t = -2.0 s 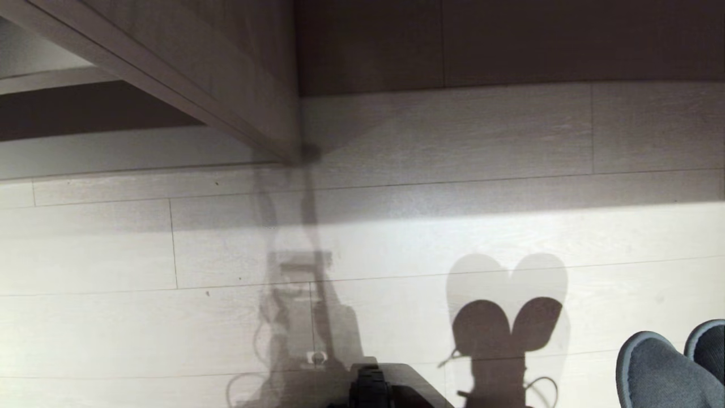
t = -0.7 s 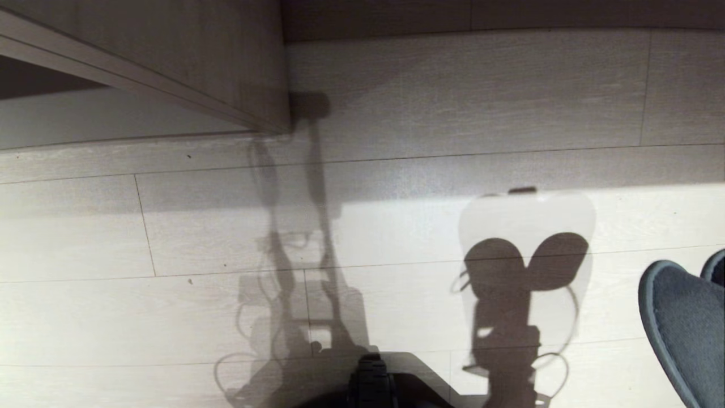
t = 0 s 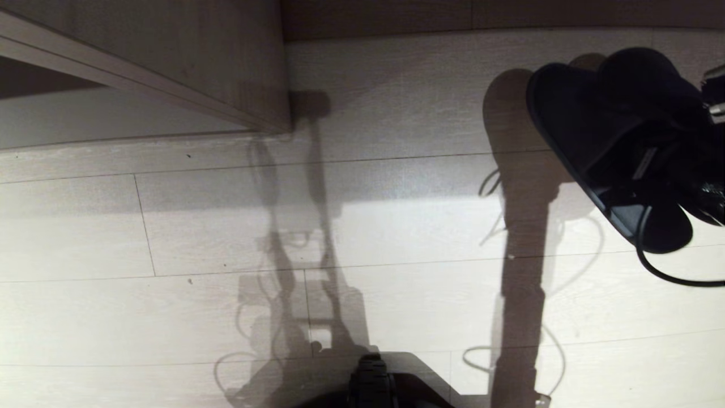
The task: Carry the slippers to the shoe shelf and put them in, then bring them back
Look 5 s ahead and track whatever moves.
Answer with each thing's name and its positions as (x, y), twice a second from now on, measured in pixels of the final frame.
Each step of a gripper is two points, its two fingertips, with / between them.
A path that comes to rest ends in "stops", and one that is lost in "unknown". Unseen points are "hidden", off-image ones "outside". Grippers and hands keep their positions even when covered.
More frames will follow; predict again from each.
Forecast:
dark grey slipper: (605, 154) (564, 110) (550, 122) (538, 129) (529, 145) (529, 162) (524, 181) (516, 191) (517, 183) stops
dark grey slipper: (668, 130) (626, 104) (619, 117) (617, 124) stops
robot's right gripper: (627, 122)/(630, 122) (596, 89)/(598, 89) (575, 117)/(581, 117) (555, 129)/(591, 127) (551, 135)/(600, 131) (555, 141)/(613, 135) (552, 165)/(613, 156) (540, 179)/(596, 170) (537, 176)/(587, 167) (534, 184)/(582, 172) (545, 210)/(596, 196)

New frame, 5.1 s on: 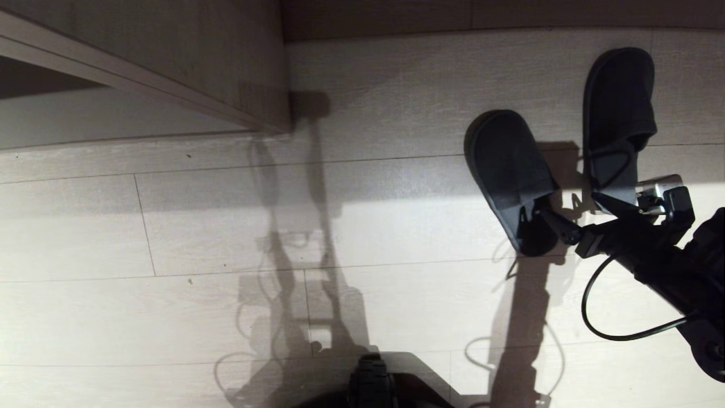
dark grey slipper: (512, 181) (512, 181) (513, 182) (514, 181) (521, 172) (539, 149) (547, 135) (555, 127) (561, 125) stops
robot's right gripper: (545, 211)/(596, 197) (547, 189)/(575, 178) (505, 179)/(506, 179) (471, 180)/(473, 179) (489, 162)/(491, 162) (500, 148)/(501, 148) (509, 135)/(510, 134) (519, 129)/(520, 128) (517, 125)/(518, 125) (539, 99)/(541, 99) (629, 111)/(631, 110)

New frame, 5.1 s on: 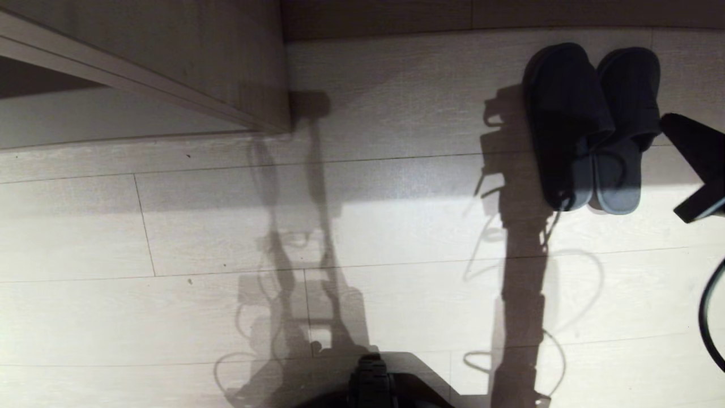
dark grey slipper: (565, 125) (565, 125) (565, 125) (548, 140) (531, 155) (514, 170) (498, 190) (486, 208) (478, 226) (470, 243) (464, 260)
dark grey slipper: (624, 129) (624, 129) (624, 129) (604, 143) (584, 158) (563, 173) (543, 191) (526, 209) (514, 227) (504, 244) (496, 261)
robot's right gripper: (668, 121)/(671, 120) outside outside outside stops

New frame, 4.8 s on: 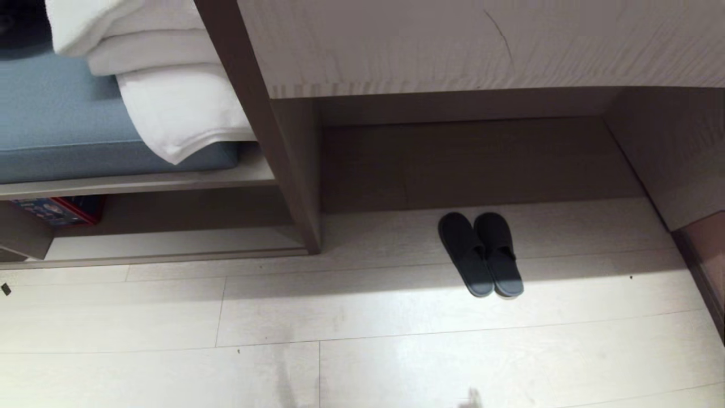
dark grey slipper: (466, 253) (461, 270) (457, 287) (453, 304) (451, 321) (450, 339) (451, 354) (461, 357) (485, 357) (510, 356) (535, 354)
dark grey slipper: (498, 254) (493, 270) (488, 287) (482, 304) (480, 322) (478, 339) (479, 354) (489, 357) (513, 357) (538, 356) (562, 354)

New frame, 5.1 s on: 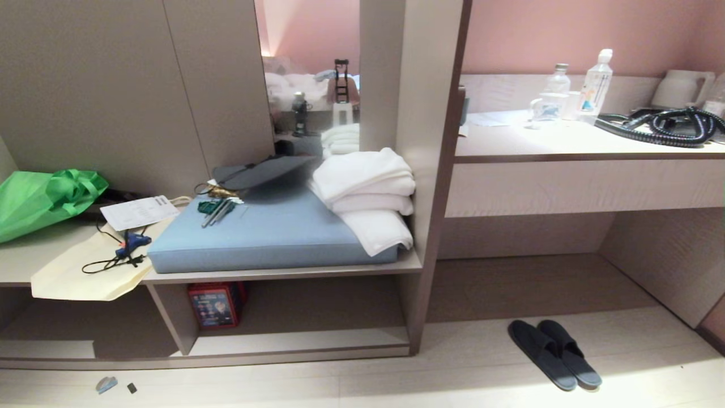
dark grey slipper: (542, 354) (565, 352) (585, 350) (604, 348) (599, 341) (584, 321) (568, 303) (556, 288) (545, 274) (535, 263) (526, 251)
dark grey slipper: (569, 354) (591, 351) (611, 349) (629, 346) (625, 340) (607, 320) (591, 303) (578, 288) (565, 274) (555, 263) (544, 251)

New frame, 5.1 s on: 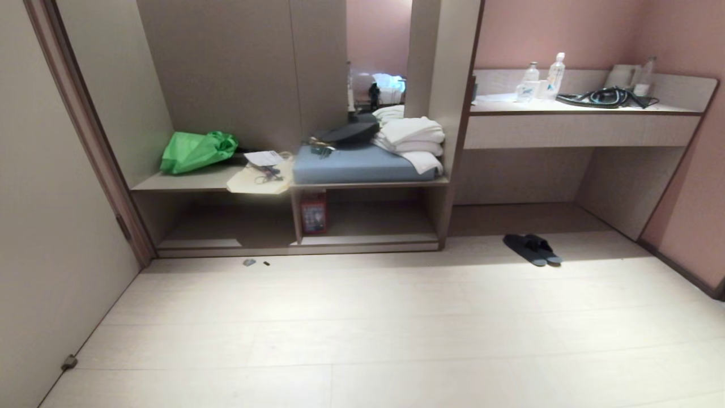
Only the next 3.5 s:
dark grey slipper: (524, 249) (516, 239) (510, 231) (503, 225) stops
dark grey slipper: (543, 249) (533, 239) (526, 231) (519, 225) stops

